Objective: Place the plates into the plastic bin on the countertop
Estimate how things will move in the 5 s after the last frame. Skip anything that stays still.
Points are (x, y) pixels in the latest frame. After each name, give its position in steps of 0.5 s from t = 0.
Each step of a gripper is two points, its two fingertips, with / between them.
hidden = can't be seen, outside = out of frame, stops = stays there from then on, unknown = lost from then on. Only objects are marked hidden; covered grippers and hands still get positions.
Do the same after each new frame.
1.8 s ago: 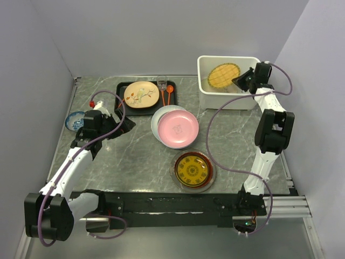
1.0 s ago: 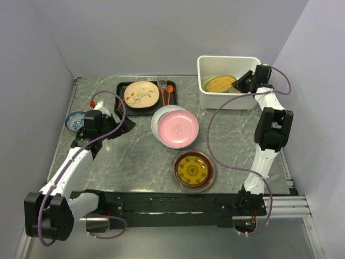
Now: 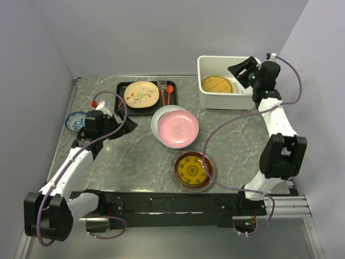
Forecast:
robot's left gripper: (123, 130)/(136, 124) (125, 131)/(139, 125) (125, 131)/(139, 126) (126, 133)/(140, 127) (126, 133)/(140, 127) (126, 133)/(140, 127) (127, 133)/(141, 127) (136, 129)/(148, 125) (143, 128)/(155, 125) (147, 132)/(159, 129) (147, 132)/(159, 129)
robot's right gripper: (228, 68)/(235, 76) (206, 96)/(215, 102) (196, 105)/(205, 110) (194, 113)/(201, 116) (193, 119)/(200, 121) (197, 123)/(198, 123) (198, 123)/(198, 123) (201, 117)/(201, 117) (197, 118)/(203, 119) (193, 128)/(197, 128) (197, 127)/(198, 127)

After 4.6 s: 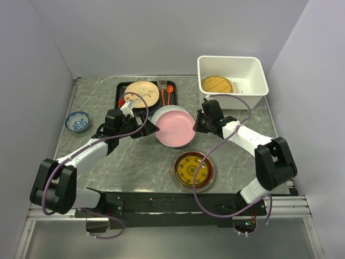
pink plate: (175, 128) (178, 126) (179, 122) (178, 123) (177, 123) (178, 124) (178, 125) (184, 125) (192, 123) (193, 110) (202, 98)
robot's left gripper: (147, 132)/(159, 129) (147, 131)/(159, 129) (152, 127)/(162, 125) (158, 129)/(166, 126) (163, 129)/(165, 128) (166, 128)/(167, 127) (156, 125)/(166, 123) (139, 123)/(153, 119) (139, 124)/(154, 121) (135, 123)/(150, 120) (136, 126)/(152, 124)
robot's right gripper: (194, 129)/(196, 129) (198, 126)/(199, 126) (199, 120)/(200, 120) (197, 122)/(198, 122) (194, 122)/(197, 122) (191, 122)/(194, 122) (192, 123)/(194, 123) (200, 124)/(202, 124) (207, 125)/(209, 125) (208, 108)/(209, 109) (216, 100)/(217, 100)

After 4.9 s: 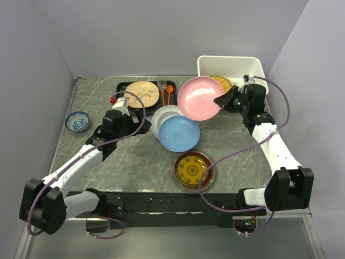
pink plate: (201, 98) (211, 91) (213, 80) (218, 76) (224, 69) (228, 66) (230, 67) (228, 74) (225, 78) (223, 82) (222, 84)
robot's left gripper: (135, 126)/(150, 123) (141, 128)/(157, 127) (140, 127)/(156, 126) (139, 128)/(155, 126) (140, 130)/(155, 128) stops
robot's right gripper: (215, 100)/(217, 101) (225, 94)/(227, 95) (227, 84)/(228, 85) (230, 81)/(231, 82) (236, 77)/(237, 78) (240, 74)/(241, 75) (241, 73)/(242, 74) (238, 81)/(239, 82) (235, 80)/(237, 82) (233, 79)/(238, 85) (238, 74)/(246, 84)

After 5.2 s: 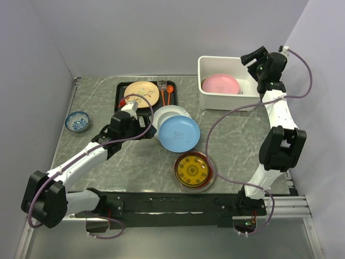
blue plate: (180, 134) (180, 134) (180, 134) (180, 134) (180, 134) (180, 134) (178, 135) (179, 134) (188, 132) (192, 131) (195, 124)
robot's left gripper: (140, 131)/(156, 130) (141, 130)/(157, 129) (147, 133)/(162, 133) (147, 132)/(163, 132) (146, 134)/(161, 133) (147, 133)/(162, 132) (146, 132)/(162, 131) (142, 128)/(159, 128) (146, 128)/(162, 127) (146, 130)/(162, 129) (143, 130)/(159, 130)
robot's right gripper: (241, 57)/(250, 68) (224, 74)/(234, 83) (211, 107)/(221, 114) (200, 119)/(210, 125) (192, 129)/(201, 135) (191, 133)/(198, 138) (193, 139)/(193, 139) (195, 137)/(195, 137) (206, 135)/(206, 135) (209, 137)/(209, 137) (211, 130)/(211, 130)

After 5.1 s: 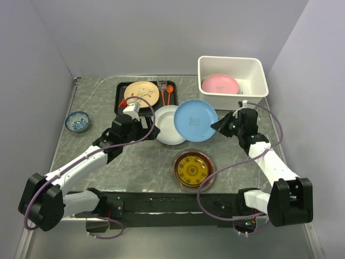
blue plate: (196, 120) (202, 103) (209, 90) (215, 79) (221, 69) (225, 67) (229, 68) (228, 72) (225, 79) (221, 84) (219, 86)
robot's right gripper: (213, 126)/(213, 126) (219, 110)/(219, 110) (226, 100)/(226, 100) (228, 89)/(228, 89) (235, 79)/(235, 79) (237, 77)/(237, 77) (242, 79)/(242, 79) (241, 81)/(241, 81) (239, 86)/(240, 87) (236, 83)/(243, 91) (244, 67)/(252, 77)

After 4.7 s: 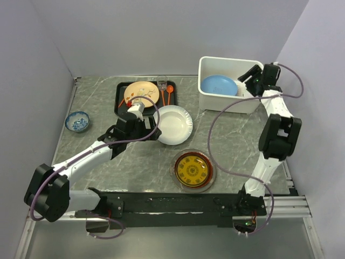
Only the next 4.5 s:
white plate: (172, 125) (172, 125) (172, 125) (172, 125) (172, 125) (176, 125) (174, 125) (170, 126) (169, 128) (175, 133)
robot's left gripper: (145, 132)/(161, 132) (144, 134)/(160, 134) (138, 132)/(155, 130) (146, 128)/(157, 126) (154, 126)/(160, 125) (159, 122)/(159, 122) (158, 122)/(158, 122) (152, 121)/(153, 121) (151, 124)/(151, 124) (155, 128)/(155, 128)
robot's right gripper: (239, 79)/(247, 88) (231, 63)/(240, 71) (208, 100)/(218, 106) (205, 116)/(214, 122) (206, 125)/(215, 131) (205, 127)/(213, 133) (204, 129)/(212, 134) (204, 129)/(212, 133) (197, 130)/(205, 134) (196, 132)/(203, 136)

